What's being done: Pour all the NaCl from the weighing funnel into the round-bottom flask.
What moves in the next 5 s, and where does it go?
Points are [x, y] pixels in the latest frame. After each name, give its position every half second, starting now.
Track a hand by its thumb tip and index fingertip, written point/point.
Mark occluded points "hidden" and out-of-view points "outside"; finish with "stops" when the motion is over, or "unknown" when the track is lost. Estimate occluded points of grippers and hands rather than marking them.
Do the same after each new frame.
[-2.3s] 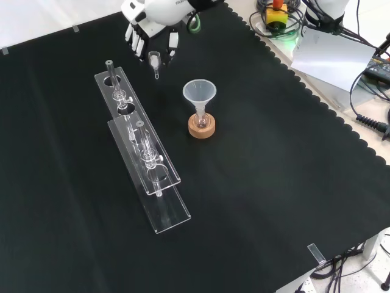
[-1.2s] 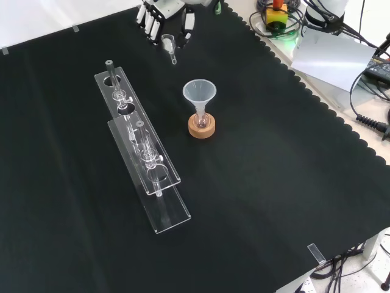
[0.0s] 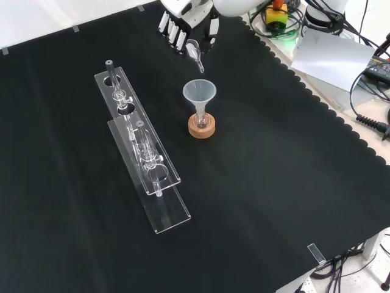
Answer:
glass weighing funnel: [194, 53] [195, 58] [194, 62] stops
white salt powder: [192, 51] [192, 55] [191, 59] [190, 59] [190, 59] [190, 60] [190, 60] [190, 61] [192, 63] [194, 67] [197, 88]
five-fingered robot hand: [205, 49]/[183, 52] [205, 54]/[184, 58] [204, 58]/[184, 62] [203, 57]/[183, 62] stops

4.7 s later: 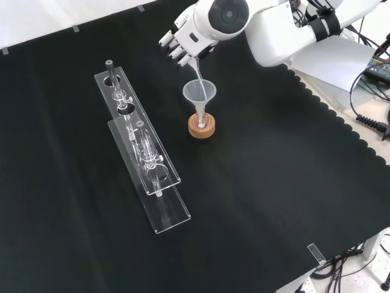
white salt powder: [196, 72] [198, 98] [201, 125] stops
five-fingered robot hand: [202, 55]/[184, 63] [202, 56]/[184, 64] [202, 56]/[185, 65] [203, 57]/[186, 68] [202, 58]/[185, 70] [202, 57]/[185, 69] [202, 57]/[184, 69] [202, 59]/[185, 70] stops

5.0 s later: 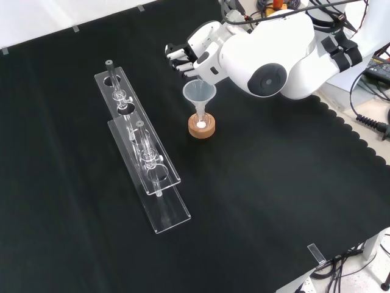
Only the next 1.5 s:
glass weighing funnel: [197, 70] [197, 67] [192, 59] [188, 51]
five-fingered robot hand: [204, 61]/[187, 73] [203, 58]/[186, 70] [199, 50]/[181, 59] [199, 40]/[176, 48]

